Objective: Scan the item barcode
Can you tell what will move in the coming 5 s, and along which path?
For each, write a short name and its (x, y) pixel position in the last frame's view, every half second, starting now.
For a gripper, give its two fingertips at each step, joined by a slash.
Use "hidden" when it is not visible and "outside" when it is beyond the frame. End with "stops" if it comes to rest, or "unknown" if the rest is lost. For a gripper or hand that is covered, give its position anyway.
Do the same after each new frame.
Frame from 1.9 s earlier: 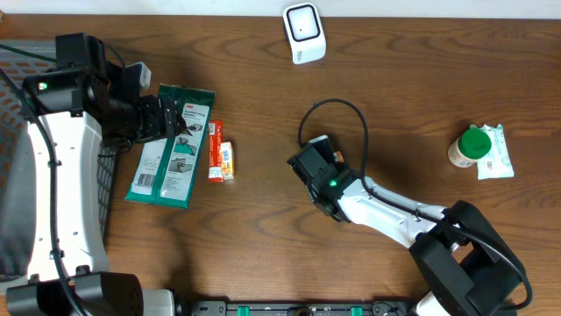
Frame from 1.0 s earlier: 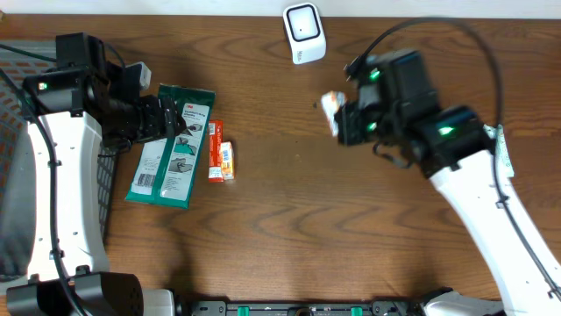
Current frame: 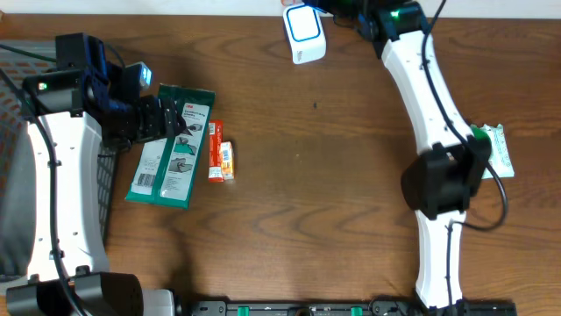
small orange tissue pack: (292, 1) (296, 18) (312, 25) (384, 75) (420, 125) (422, 150) (422, 152) (432, 153) (450, 155) stops
jar with green lid: (469, 147) (469, 147) (469, 147) (469, 147) (469, 147) (469, 147) (469, 147) hidden (486, 153) hidden (486, 153)
robot's right gripper: outside (301, 16)/(301, 16) (317, 23)/(317, 23) (400, 60)/(400, 60) (412, 125)/(412, 125) (403, 142)/(444, 145) (378, 136)/(401, 141) (383, 152)/(407, 157) (411, 146)/(436, 157) (332, 122)/(352, 123) (231, 162)/(254, 154)

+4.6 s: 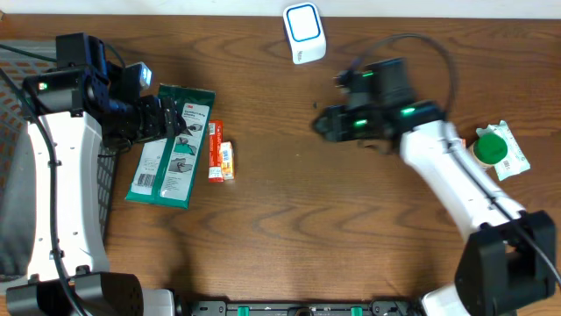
small orange tissue pack: (227, 161) (229, 157) (232, 154) (267, 147) (288, 157) (291, 159) (290, 161) hidden hidden hidden hidden
robot's right gripper: (307, 127)/(325, 124) (222, 170)/(245, 161) (229, 165)/(238, 162) (274, 161)/(277, 161) (286, 177)/(315, 173) (299, 162)/(337, 153) (310, 143)/(317, 141) (275, 168)/(275, 168) (302, 153)/(305, 152) (297, 156)/(308, 150) (297, 161)/(306, 156)

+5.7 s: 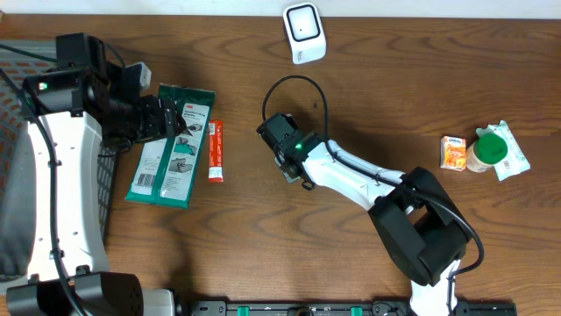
robot's right gripper: (298, 160)/(305, 156) (292, 165)/(306, 156) (281, 171)/(315, 151) (284, 169)/(317, 149) (283, 159)/(318, 138) (292, 154)/(307, 145) (297, 153)/(302, 150) (295, 159)/(305, 153) (296, 158)/(307, 151) (301, 157)/(312, 150) (307, 156)/(313, 153)

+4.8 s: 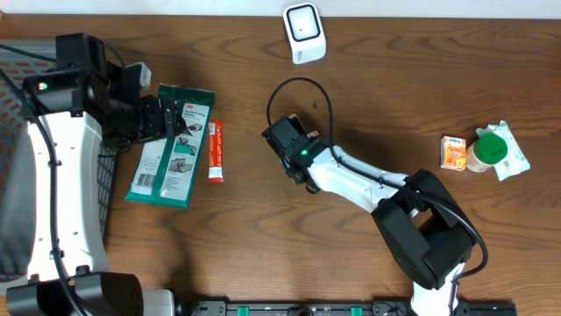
small orange tissue pack: (308, 143) (311, 144) (311, 145) hidden (334, 100) (342, 28) hidden (304, 6) (300, 19) (323, 36) (381, 100)
robot's right gripper: (303, 158)/(313, 152) (305, 161)/(317, 154) (315, 158)/(315, 158) (311, 135)/(311, 135) (338, 103)/(338, 103) (335, 26)/(335, 26) outside (306, 11)/(306, 11) (305, 17)/(305, 17) (327, 28)/(327, 28) (381, 97)/(381, 97)

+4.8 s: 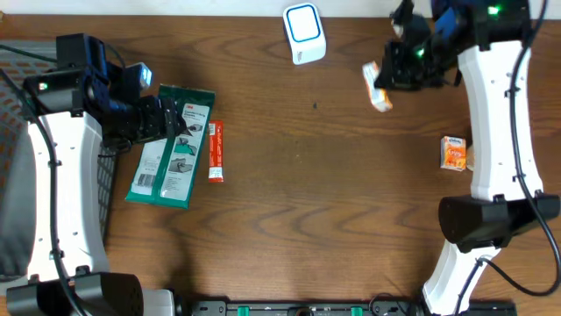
small orange tissue pack: (377, 86) (388, 127) (414, 160) (419, 162) (425, 164) stops
robot's right gripper: (378, 86)/(378, 86) (387, 124)/(387, 124) (410, 154)/(410, 154) (415, 161)/(443, 163) (410, 165)/(445, 167) (355, 144)/(392, 147) (298, 148)/(336, 144) (245, 153)/(269, 145) (228, 142)/(239, 141) (214, 149)/(214, 149) (211, 158)/(211, 158)

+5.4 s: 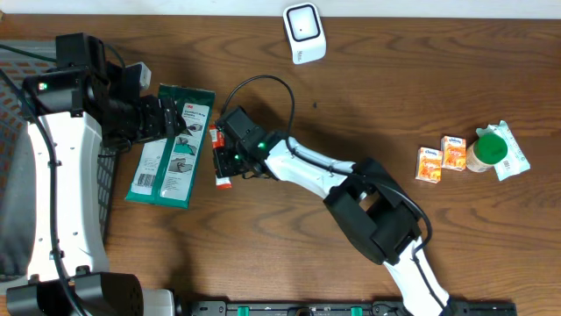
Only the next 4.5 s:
red stick sachet: (220, 156) (268, 170) (292, 171) (312, 173) stops
robot's right gripper: (220, 167)/(220, 167) (273, 181)/(273, 181) (316, 176)/(316, 176) (315, 171)/(335, 155) (333, 179)/(348, 168) (331, 191)/(345, 182) (335, 195)/(346, 187) (328, 186)/(341, 176) (328, 185)/(340, 176) (329, 182)/(340, 174)

